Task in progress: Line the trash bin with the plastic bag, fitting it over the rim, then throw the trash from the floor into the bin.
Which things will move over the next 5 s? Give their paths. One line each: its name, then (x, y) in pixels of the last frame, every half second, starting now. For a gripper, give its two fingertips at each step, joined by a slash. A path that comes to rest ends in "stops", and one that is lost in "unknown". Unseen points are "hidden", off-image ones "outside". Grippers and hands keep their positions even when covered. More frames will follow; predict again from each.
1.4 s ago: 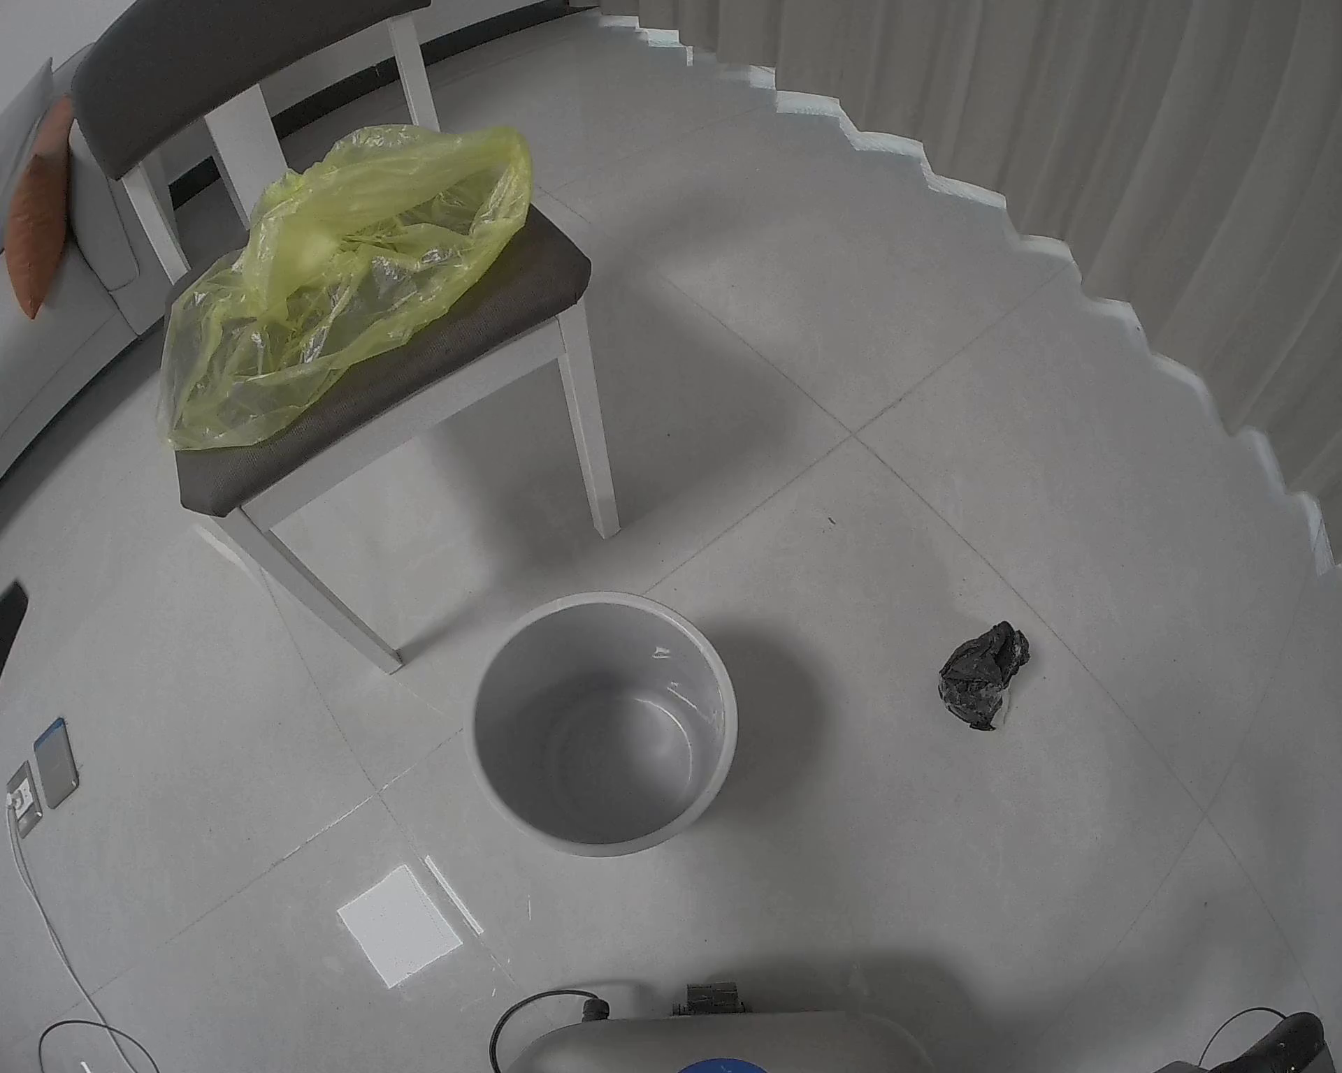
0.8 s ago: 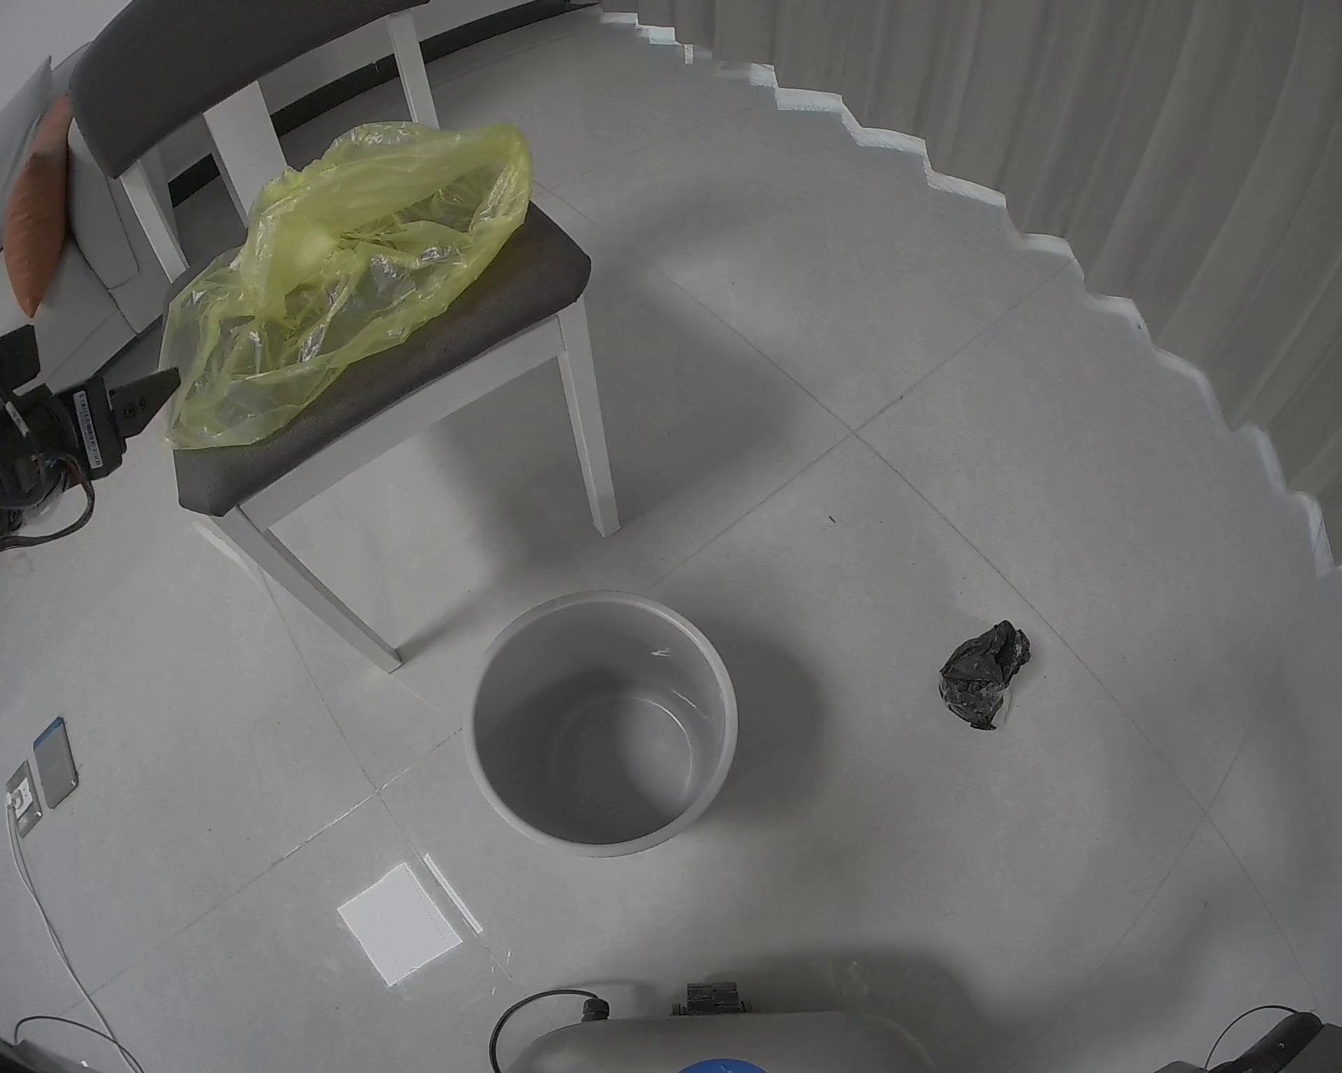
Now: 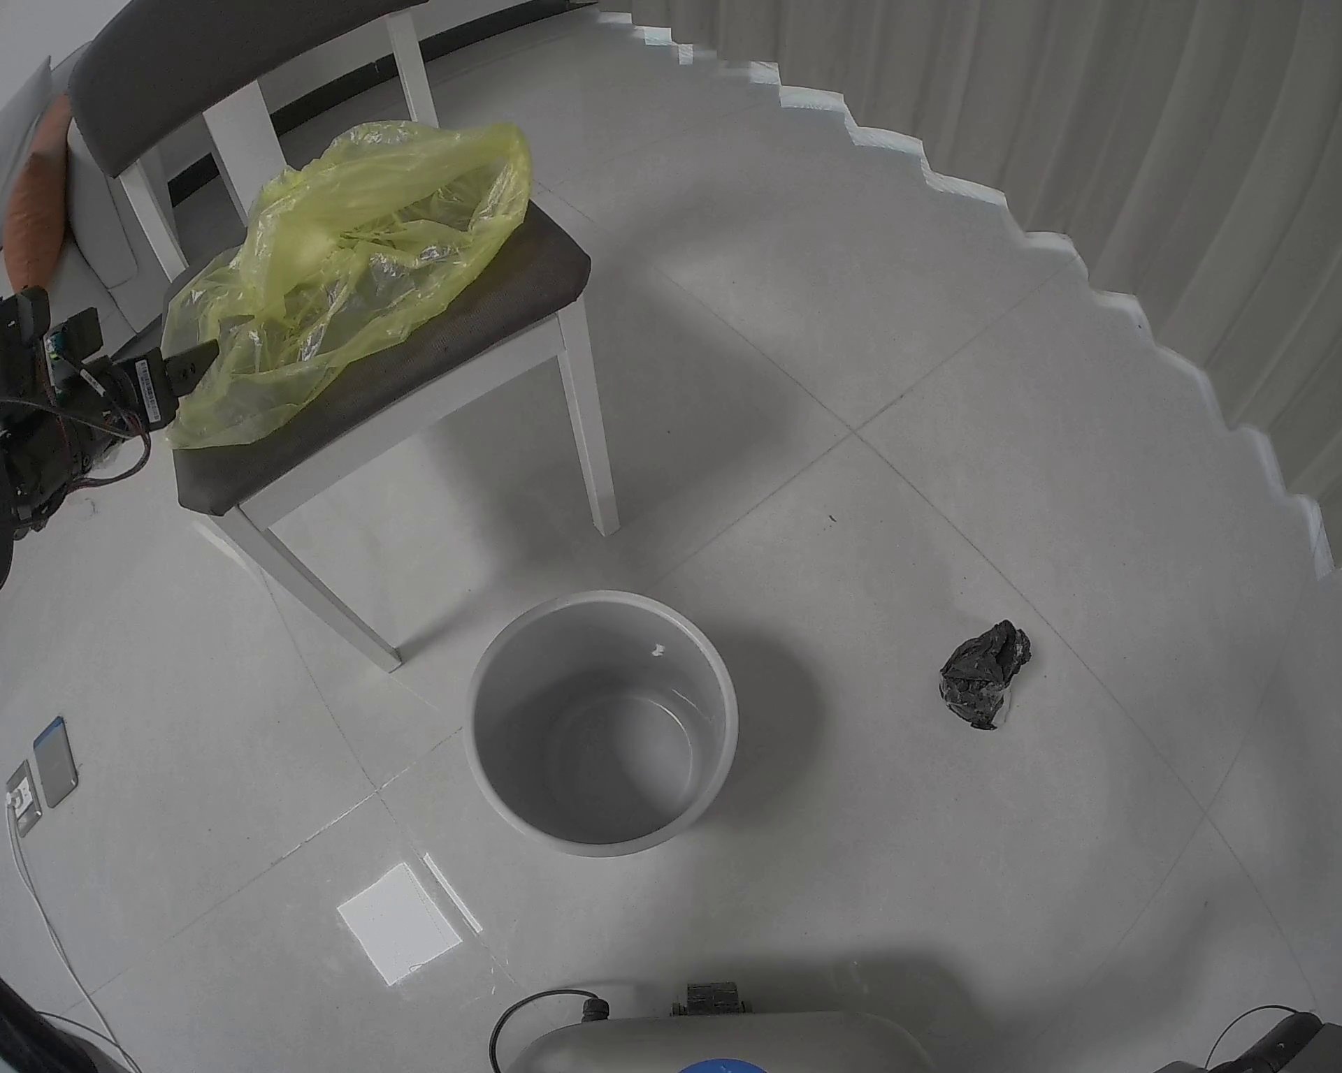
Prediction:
yellow plastic bag: (342, 281) (344, 279) (345, 277) (351, 269) (372, 254) (415, 244) (457, 243) (491, 268) (507, 300) (485, 397) (471, 429)
robot's left gripper: (126, 383)/(210, 357) (140, 386)/(220, 363) (162, 392)/(233, 372) (198, 352)/(203, 351) (248, 272)/(253, 273) (278, 218)/(282, 221) (299, 171)/(302, 175) (320, 121)/(320, 126) (316, 79)/(316, 84) (296, 39)/(295, 42) (261, 65)/(258, 71)
robot's right gripper: outside outside outside outside outside (1293, 311)/(1321, 330) (1172, 302)/(1215, 315) (1049, 287)/(1101, 298) (827, 345)/(910, 334) (713, 409)/(799, 393) (697, 396)/(783, 387)

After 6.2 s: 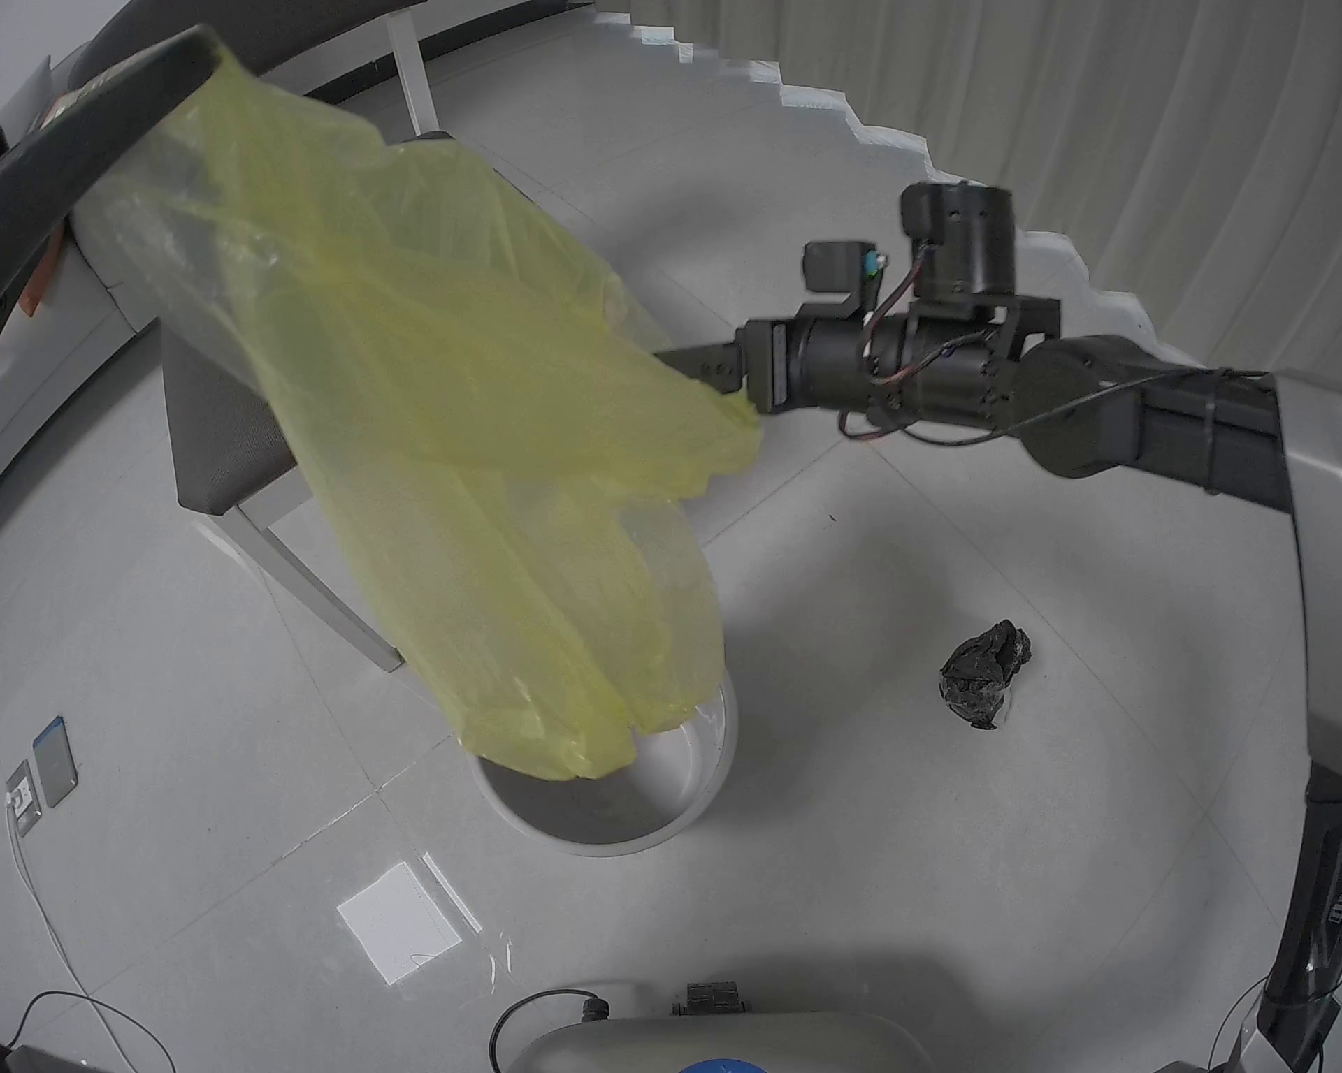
yellow plastic bag: (451, 402) (435, 405) (419, 408) (411, 417) (414, 413) (401, 393) (377, 416) (361, 456) (343, 429) (328, 438) (300, 469)
robot's left gripper: (165, 81)/(157, 89) (163, 113)/(155, 123) (146, 96)/(137, 105) (135, 84)/(126, 93) (139, 81)/(130, 89) (118, 95)/(107, 105) (49, 83)/(35, 94) (51, 127)/(37, 140) (29, 116)/(14, 130) (25, 101)/(10, 115) (22, 95)/(6, 109)
robot's right gripper: (654, 357)/(741, 348) (627, 409)/(715, 393) (630, 451)/(720, 428) (636, 412)/(693, 398) (686, 413)/(690, 412) (722, 405)/(808, 386) (726, 274)/(809, 275) (644, 398)/(728, 383) (614, 466)/(699, 437) (563, 456)/(651, 428) (565, 557)/(634, 520)

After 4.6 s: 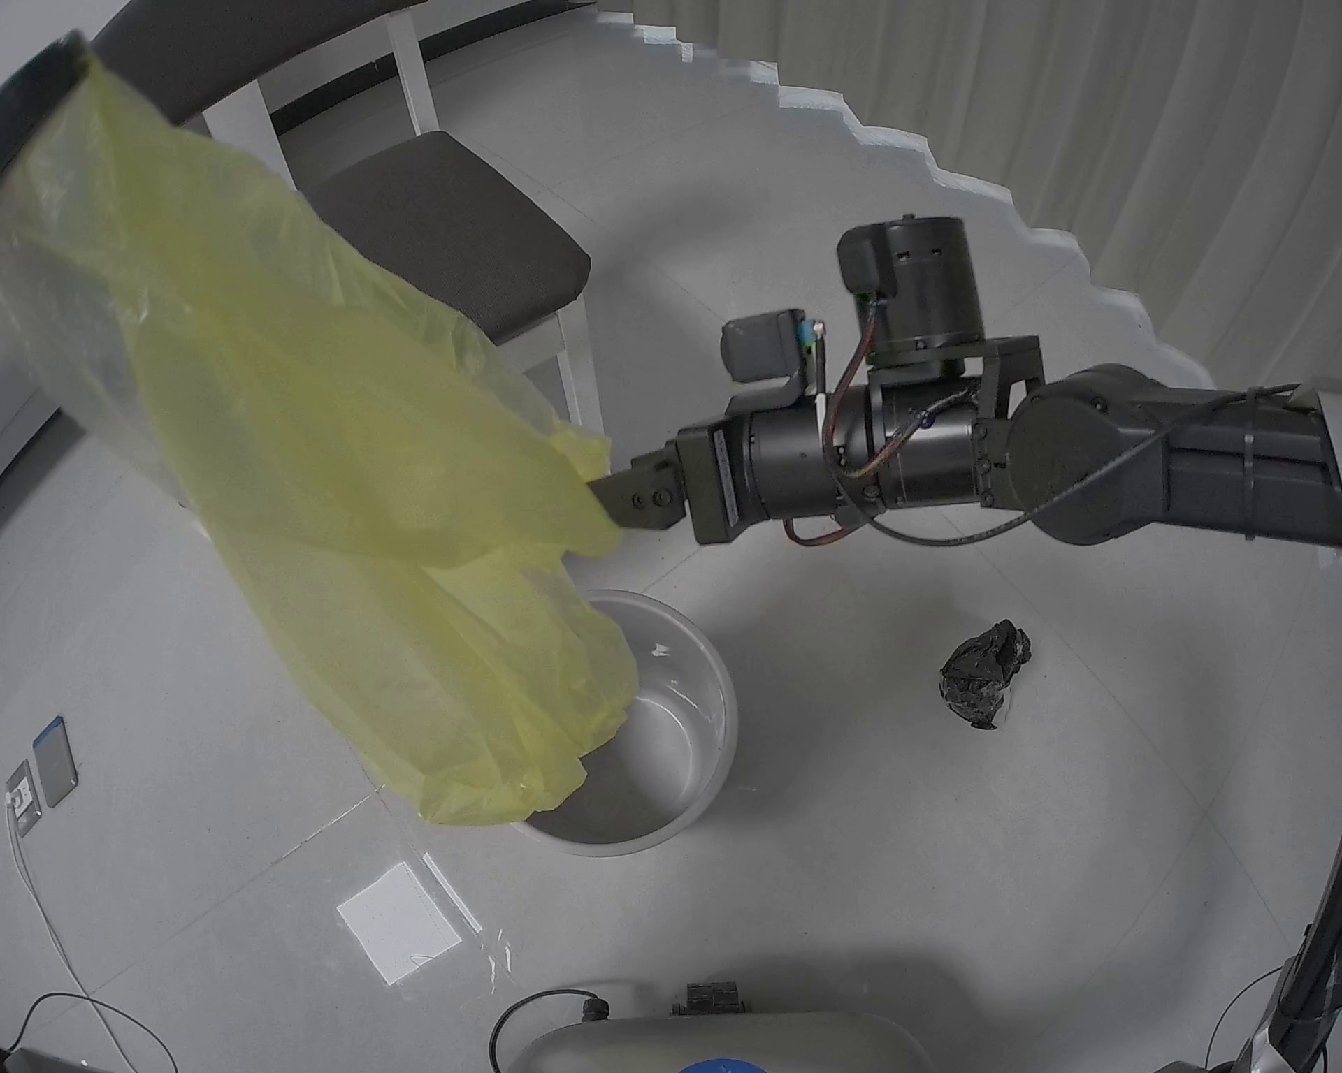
yellow plastic bag: (325, 442) (294, 476) (400, 490) (506, 505) (572, 545) (581, 618) (598, 679) (597, 698) (602, 719) stops
robot's left gripper: (25, 100)/(9, 114) (21, 97)/(5, 110) (24, 97)/(9, 109) (111, 186)/(104, 192) (154, 420)/(153, 426) (218, 530)/(218, 536) (362, 710)/(365, 716) (430, 706)/(434, 710) (465, 709)/(469, 712) (478, 711)/(481, 714) (480, 727)/(485, 731)
robot's right gripper: (559, 485)/(646, 454) (584, 555)/(622, 535) (666, 559)/(669, 557) (858, 581)/(860, 578) (925, 631)/(927, 628) (850, 660)/(853, 657) (806, 692)/(809, 690) (787, 716)/(790, 714) (764, 740)/(773, 733) (776, 725)/(830, 683) (726, 709)/(780, 665)

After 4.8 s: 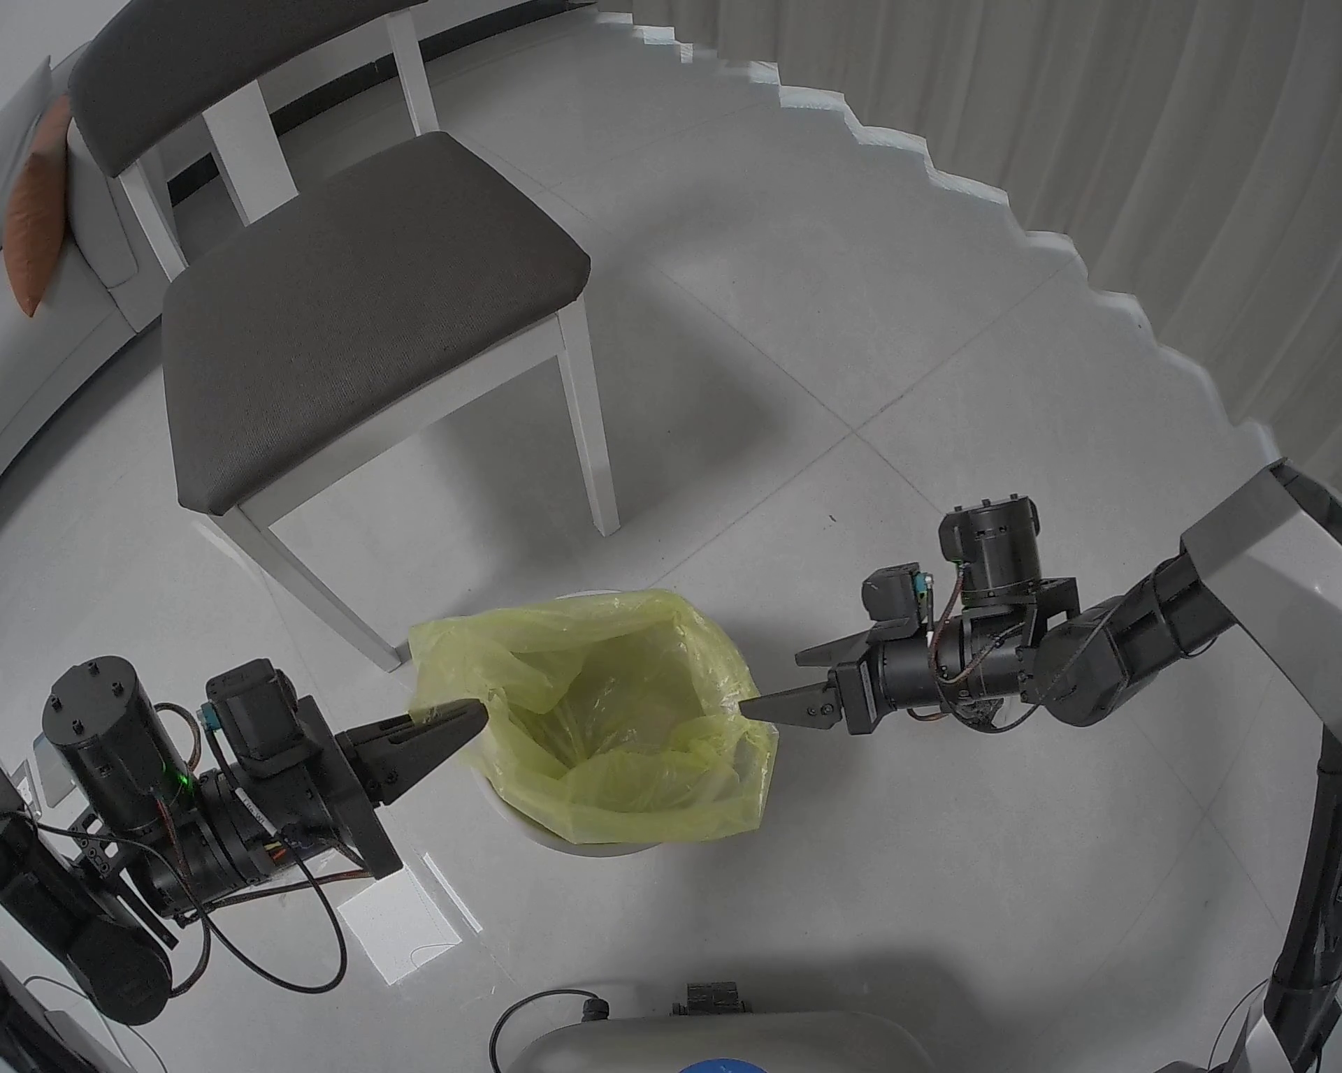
robot's left gripper: (478, 724)/(481, 728) (493, 728)/(496, 732) (483, 733)/(487, 737) (477, 747)/(480, 751) (478, 748)/(481, 752) (473, 752)/(477, 755) (470, 755)/(474, 759) (473, 757)/(477, 761) (466, 759)/(469, 763) (432, 723)/(436, 726) (427, 644)/(431, 646)
robot's right gripper: (752, 693)/(806, 650) (719, 728)/(772, 683) (732, 739)/(785, 694) (736, 735)/(782, 692) (759, 724)/(762, 722) (788, 717)/(790, 714) (748, 747)/(797, 692) (721, 760)/(769, 704) (747, 739)/(749, 736) (761, 726)/(763, 724) (779, 683)/(782, 680)

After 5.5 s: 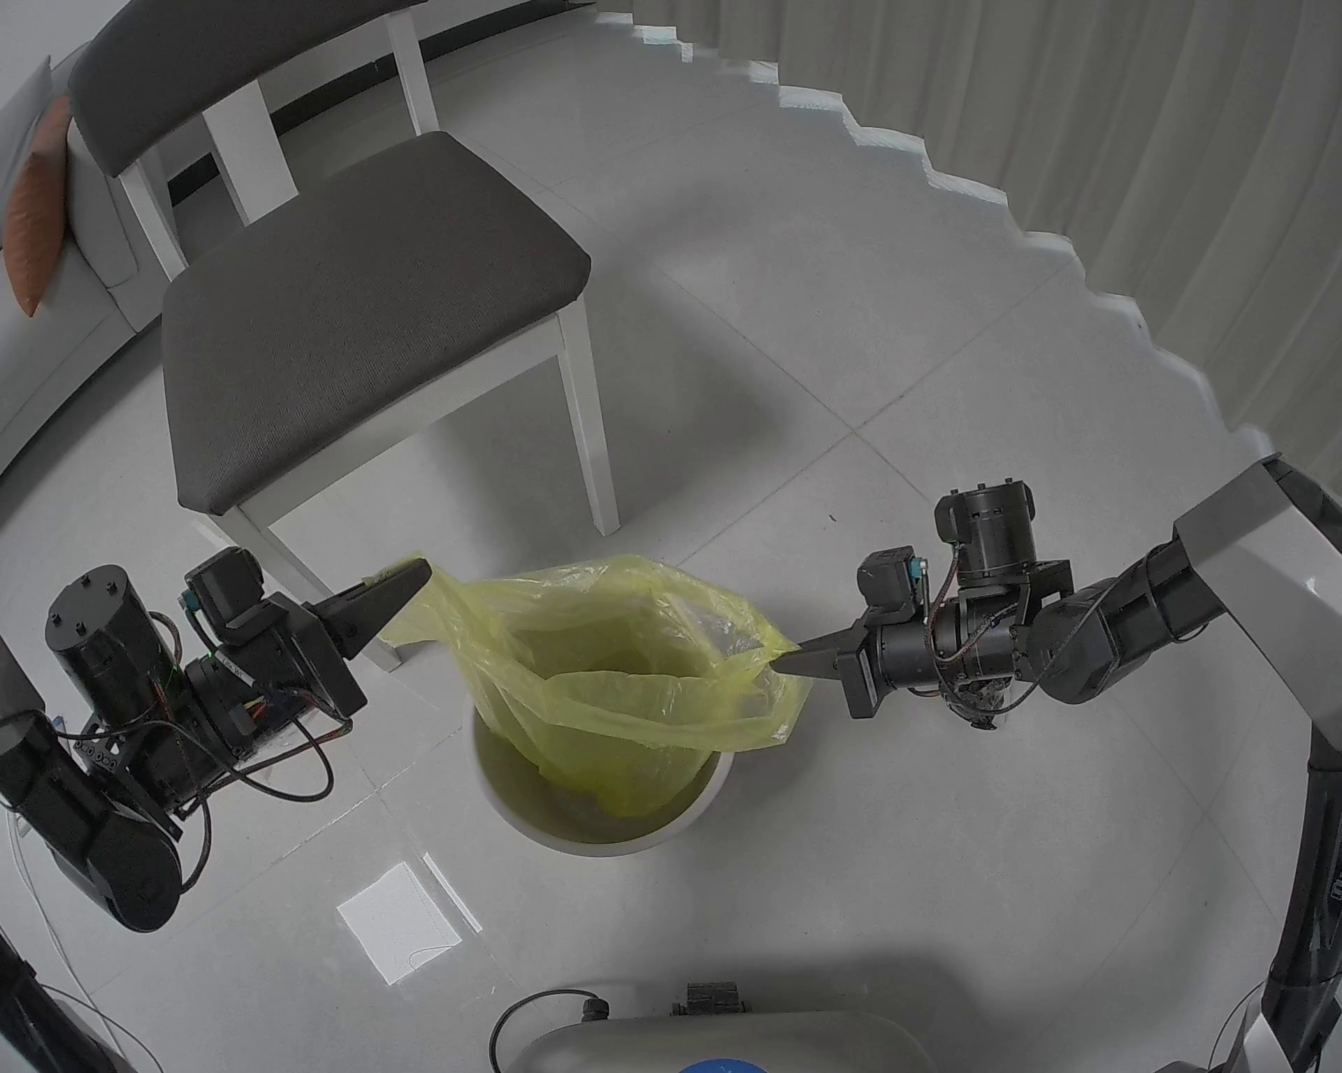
yellow plastic bag: (606, 677) (610, 660) (608, 685) (596, 726) (591, 749) (597, 747) (602, 744) (603, 744) (602, 743) (593, 738) (592, 736)
robot's left gripper: (423, 579)/(426, 580) (421, 567)/(423, 568) (435, 618)/(438, 620) (458, 760)/(461, 764) (434, 808)/(437, 812) (434, 814)/(437, 818) (480, 815)/(483, 819) (474, 807)/(477, 811) (473, 810)/(481, 818) (447, 789)/(506, 855) (439, 787)/(500, 858)
robot's right gripper: (783, 651)/(785, 648) (786, 620)/(788, 618) (766, 667)/(768, 664) (776, 755)/(778, 751) (772, 767)/(773, 764) (772, 765)/(774, 762) (786, 750)/(788, 747) (776, 771)/(810, 720) (819, 714)/(859, 644) (755, 615)/(798, 533) (675, 622)/(714, 531)

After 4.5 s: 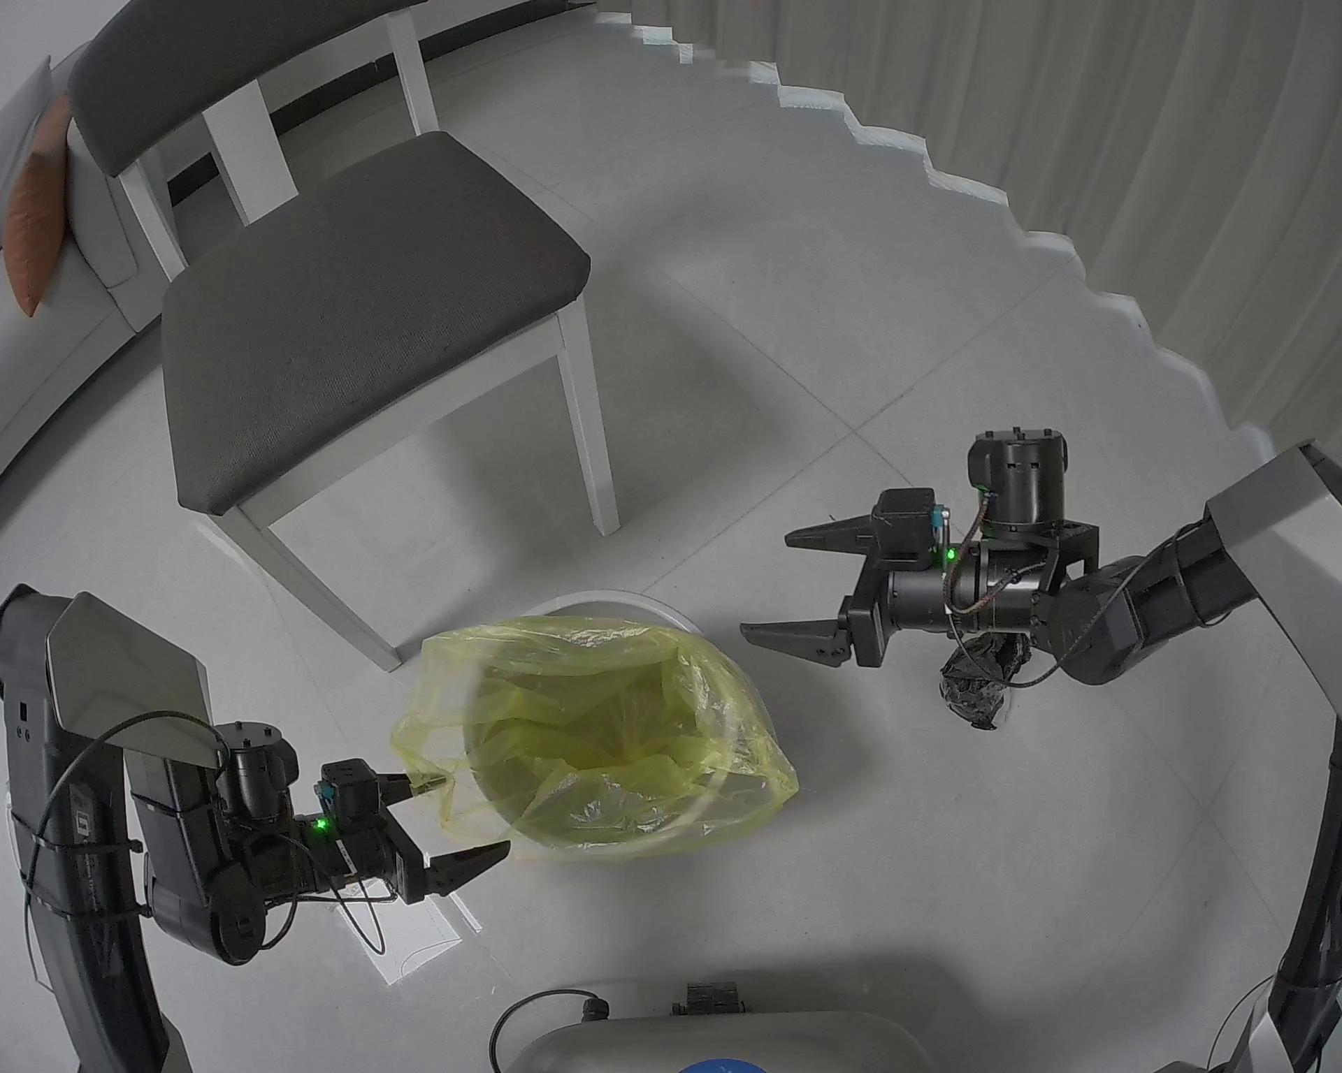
robot's left gripper: (447, 789)/(506, 855) (439, 787)/(500, 858) (451, 788)/(512, 863) (452, 791)/(513, 867) (451, 790)/(512, 866) (450, 784)/(511, 857) (439, 775)/(500, 842) (423, 781)/(484, 842) (415, 774)/(475, 824) (409, 750)/(465, 789) (422, 779)/(425, 781)
robot's right gripper: (755, 615)/(798, 533) (675, 622)/(714, 531) (627, 662)/(663, 573) (644, 655)/(666, 601) (663, 606)/(664, 602) (677, 569)/(679, 565) (677, 584)/(679, 580) (685, 604)/(687, 600) (676, 604)/(677, 601) (672, 615)/(674, 612) (683, 612)/(685, 608)

